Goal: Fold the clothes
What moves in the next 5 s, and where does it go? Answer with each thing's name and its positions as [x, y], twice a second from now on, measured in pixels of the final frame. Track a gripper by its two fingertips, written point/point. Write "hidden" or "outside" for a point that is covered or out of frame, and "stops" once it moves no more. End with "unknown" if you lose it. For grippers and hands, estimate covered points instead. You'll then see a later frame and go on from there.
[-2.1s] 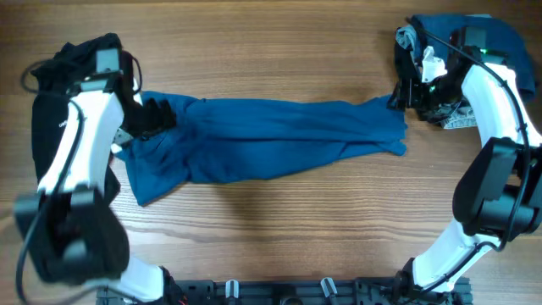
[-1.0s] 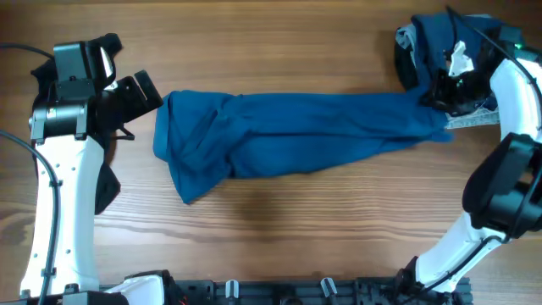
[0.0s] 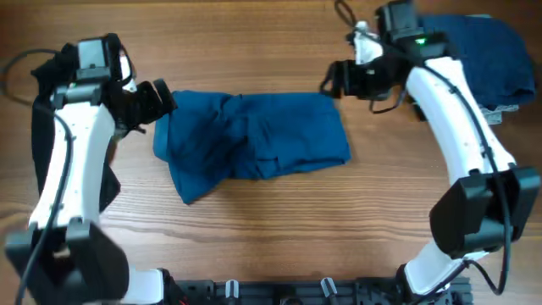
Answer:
blue shirt: [246, 137] [246, 137] [248, 137] [228, 134] [219, 133] [221, 134] [225, 136] [222, 130] [264, 131] [271, 133] [268, 133]
robot's left gripper: [135, 122]/[173, 103] [157, 135]/[187, 125] [179, 135]/[181, 135] [153, 113]/[154, 112] [116, 127]/[148, 114] [151, 118]/[166, 112] [162, 111]/[163, 111] [176, 100]/[177, 99] [286, 109]/[286, 109] [297, 122]/[301, 122] [266, 62]/[305, 65]
robot's right gripper: [320, 90]/[349, 91] [331, 91]/[361, 92] [331, 96]/[362, 97] [333, 102]/[363, 104] [333, 106]/[364, 108] [333, 108]/[364, 110] [321, 111]/[321, 111] [295, 142]/[295, 143] [294, 143]/[294, 143] [323, 87]/[344, 99] [340, 84]/[359, 97]

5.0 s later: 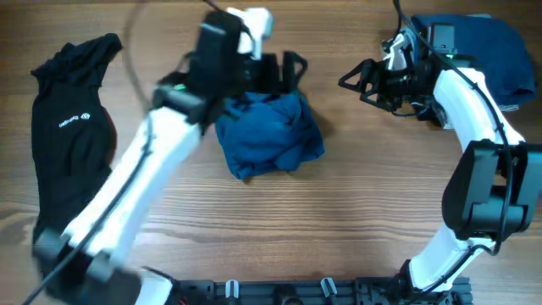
blue shirt: [268, 133] [268, 133] [268, 133] [268, 133] [269, 138] [269, 137] [271, 138] [274, 139] [275, 139] [275, 128] [327, 89]
robot's left gripper: [266, 62]/[305, 65] [111, 66]/[148, 42] [104, 74]/[138, 47] [106, 77]/[140, 51] [105, 74]/[139, 48] [111, 78]/[144, 52] stops
robot's right gripper: [340, 84]/[359, 97] [259, 105]/[279, 79] [234, 135]/[242, 118] [275, 171]/[275, 171] [258, 117]/[284, 104] [247, 169]/[271, 170] [296, 156]/[297, 156] [299, 159]/[317, 162] [307, 114]/[335, 109] [302, 128]/[303, 128] [330, 18]/[331, 18]

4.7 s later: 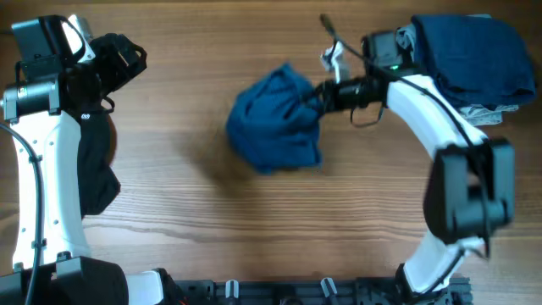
blue shirt: [275, 121] [361, 68] [447, 15] [465, 13] [473, 34] [472, 39] stops
robot's left gripper: [110, 79]/[144, 53] [111, 82]/[145, 56] [115, 85]/[148, 60] [119, 90]/[151, 65] [119, 90]/[151, 65] [118, 85]/[150, 60] [117, 83]/[149, 58] [118, 84]/[150, 59] [103, 60]/[149, 46] [103, 85]/[153, 72] [111, 72]/[161, 63]
robot's right gripper: [303, 98]/[304, 98] outside outside outside [502, 37]/[485, 72] [512, 30]/[532, 43] [479, 29]/[480, 29] [478, 33]/[479, 33] [524, 21]/outside [470, 103]/[525, 114] [460, 86]/[503, 102]

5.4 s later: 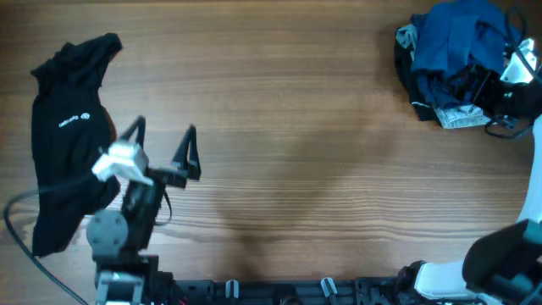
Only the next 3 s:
robot's left gripper: [144, 117]/[190, 125] [146, 160]/[186, 159] [142, 164]/[182, 160] stops
robot's right gripper: [446, 82]/[479, 101] [446, 78]/[480, 96] [446, 78]/[480, 96] [412, 67]/[471, 55] [383, 148]/[425, 141] [377, 160]/[421, 152] [377, 160]/[421, 152]

